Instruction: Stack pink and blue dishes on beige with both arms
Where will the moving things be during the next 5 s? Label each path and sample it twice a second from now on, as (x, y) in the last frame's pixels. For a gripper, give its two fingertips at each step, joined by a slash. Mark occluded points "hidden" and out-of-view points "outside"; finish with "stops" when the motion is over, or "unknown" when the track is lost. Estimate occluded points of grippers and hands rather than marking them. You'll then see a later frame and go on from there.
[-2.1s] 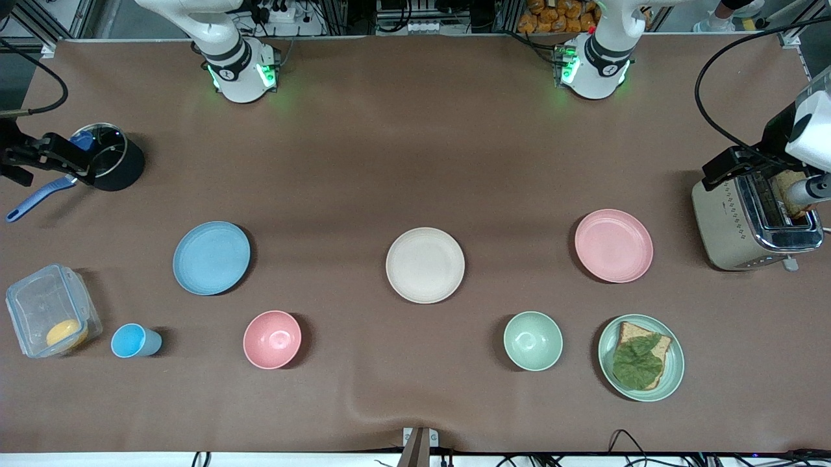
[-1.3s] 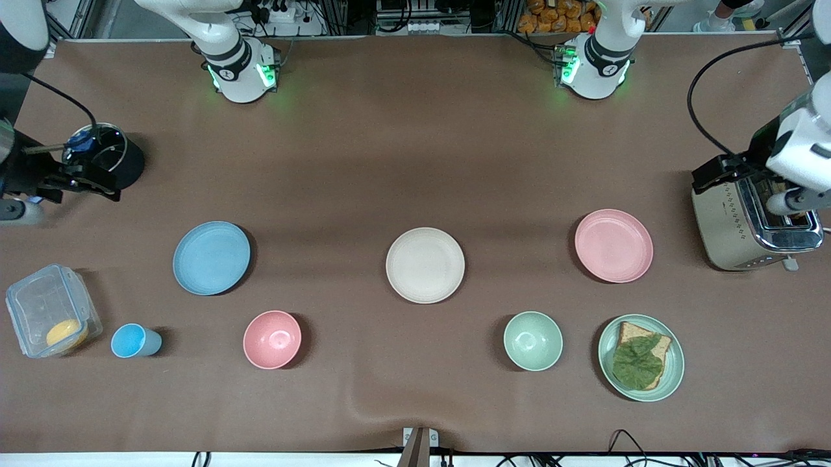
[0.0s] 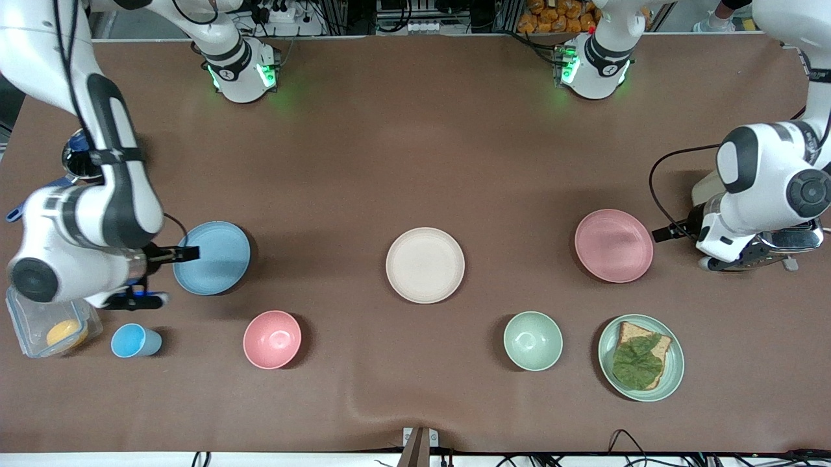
pink plate: (613, 245) (613, 245) (613, 245) (614, 249) (593, 261) (525, 269) (447, 248) (437, 251) (429, 260) stops
blue plate: (212, 257) (212, 257) (212, 257) (212, 257) (213, 256) (215, 254) (219, 257) (220, 259) (241, 257) (262, 257) (286, 257)
robot's left gripper: (655, 238)/(689, 226) (640, 247)/(671, 237) (638, 249)/(667, 238) (641, 247)/(656, 242) (638, 255)/(640, 255) (569, 260)/(571, 259) (479, 234)/(481, 233) (471, 238)/(472, 237) (464, 248)/(466, 248) (457, 245)/(459, 245) (457, 247)/(462, 245)
robot's right gripper: (161, 251)/(198, 250) (177, 256)/(211, 254) (161, 251)/(194, 253) (167, 248)/(198, 247) (174, 250)/(194, 248) (182, 252)/(187, 252) (183, 258)/(185, 258) (179, 261)/(181, 261) (199, 258)/(201, 258) (229, 256)/(230, 256) (239, 254)/(240, 254)

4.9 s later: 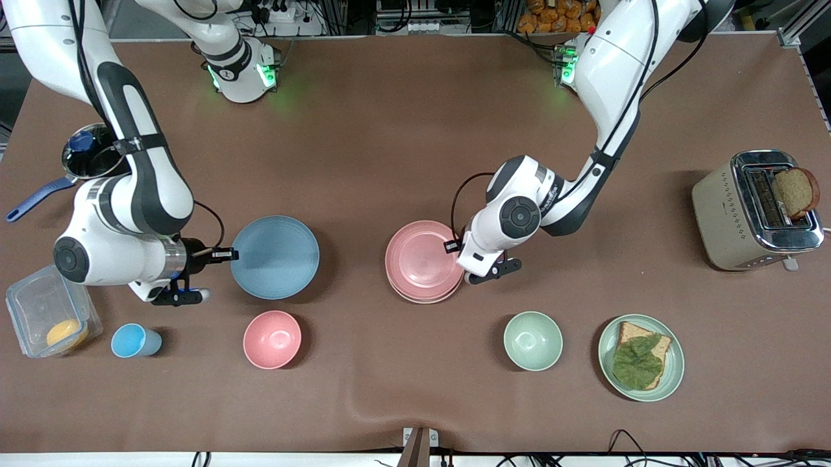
blue plate: (274, 257) (317, 258) (368, 253) (408, 251) (420, 260) stops
robot's left gripper: (458, 246)/(460, 245) (466, 270)/(489, 262) (601, 252)/(640, 234) (702, 214)/(752, 201) (726, 176)/(783, 168) (716, 176)/(773, 169) (713, 177)/(770, 171) stops
robot's right gripper: (235, 255)/(237, 255) (260, 252)/(261, 252) (337, 238)/(338, 238) (374, 234)/(376, 235) (387, 237)/(388, 238) (364, 248)/(388, 256) (242, 268)/(280, 268) (134, 241)/(174, 234) (79, 182)/(130, 174) (41, 164)/(94, 159) (39, 157)/(92, 156)

